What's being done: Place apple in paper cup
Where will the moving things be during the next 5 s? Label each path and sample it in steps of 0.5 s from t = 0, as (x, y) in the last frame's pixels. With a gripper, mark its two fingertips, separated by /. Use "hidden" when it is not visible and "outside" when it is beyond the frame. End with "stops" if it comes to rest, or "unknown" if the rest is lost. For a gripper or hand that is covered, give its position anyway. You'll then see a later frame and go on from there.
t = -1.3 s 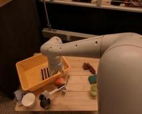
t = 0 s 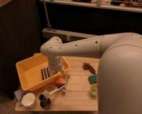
red apple: (59, 82) (59, 82) (59, 82) (59, 82) (59, 82) (59, 82) (59, 82) (59, 82) (60, 81) (60, 79) (59, 76)
robot's right gripper: (50, 75)/(64, 73) (50, 75)/(64, 73) (51, 75)/(65, 73) (54, 73)/(66, 70) (56, 72)/(67, 69) (57, 80)/(67, 75) (55, 83)/(65, 77) (54, 82)/(64, 77) (54, 82)/(64, 76) (55, 80)/(62, 77) (58, 74)/(59, 74)

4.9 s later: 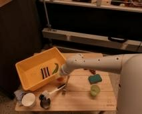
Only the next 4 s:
red apple: (60, 77) (53, 74) (41, 81) (31, 88) (27, 93) (25, 96) (25, 96) (26, 94) (29, 99)
robot's right gripper: (58, 76)/(59, 75) (54, 70)/(55, 70) (42, 77)/(43, 76) (29, 85)/(30, 84) (26, 88)/(26, 87) (23, 92)/(24, 90) (20, 96)/(27, 87) (18, 97)/(29, 83) (18, 96)/(29, 83)

